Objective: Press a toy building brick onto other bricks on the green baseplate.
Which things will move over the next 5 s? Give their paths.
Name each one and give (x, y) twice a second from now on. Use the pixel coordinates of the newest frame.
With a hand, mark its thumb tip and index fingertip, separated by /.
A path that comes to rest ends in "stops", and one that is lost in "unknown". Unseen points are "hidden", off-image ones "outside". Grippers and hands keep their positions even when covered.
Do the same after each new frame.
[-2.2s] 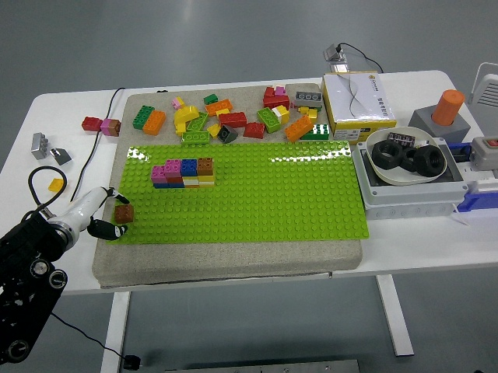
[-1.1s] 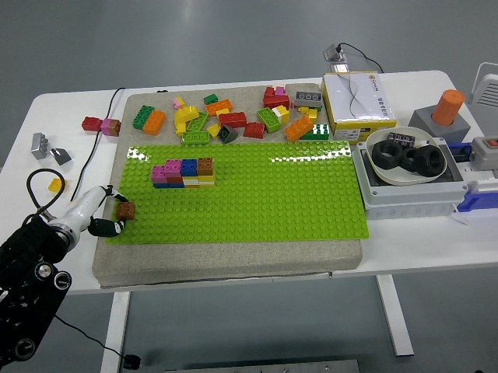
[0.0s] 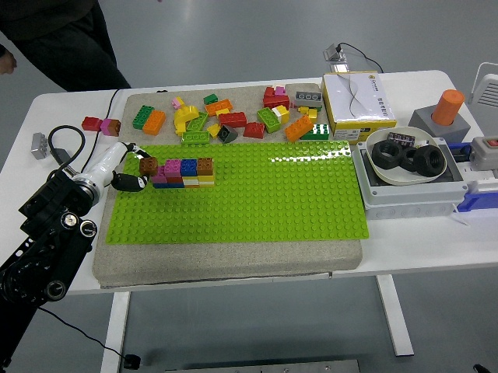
brown toy brick: (149, 166) (155, 168) stops
white and black robot hand: (147, 178)/(151, 158) (153, 180)/(156, 159) (155, 182)/(160, 161) (156, 184)/(159, 162) (156, 185)/(158, 163) (156, 184)/(158, 163) (156, 184)/(158, 163) (156, 183)/(159, 161) (155, 183)/(158, 158) (156, 182)/(153, 145) (160, 179)/(148, 131)
human hand on the left: (16, 64)/(12, 72) (119, 75)/(114, 83) (144, 81)/(138, 87) (150, 73)/(145, 78) (164, 59)/(161, 63) (173, 57)/(170, 61) (171, 67)/(166, 71) (164, 59)/(159, 62) (116, 35)/(113, 40) (65, 23)/(62, 33) outside
human hand on the right: outside outside (244, 22)/(251, 16) (257, 44)/(264, 40) (287, 65)/(294, 64) (298, 67)/(306, 67) (281, 71)/(288, 70) (286, 68)/(293, 67) (226, 68)/(233, 72) (89, 82)/(89, 89) (20, 98)/(12, 108)

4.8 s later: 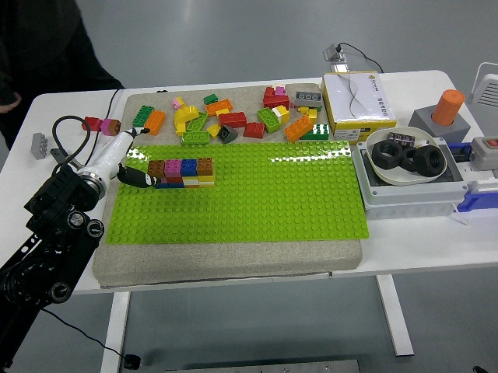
white and black robot hand: (160, 181)/(149, 131) (160, 176)/(146, 131) (175, 183)/(152, 152) (182, 189)/(160, 160) (183, 192)/(161, 162) (184, 193)/(162, 162) (177, 158)/(151, 122) (100, 132)/(62, 99) (85, 111)/(56, 84) (86, 114)/(64, 90) (70, 118)/(64, 104)

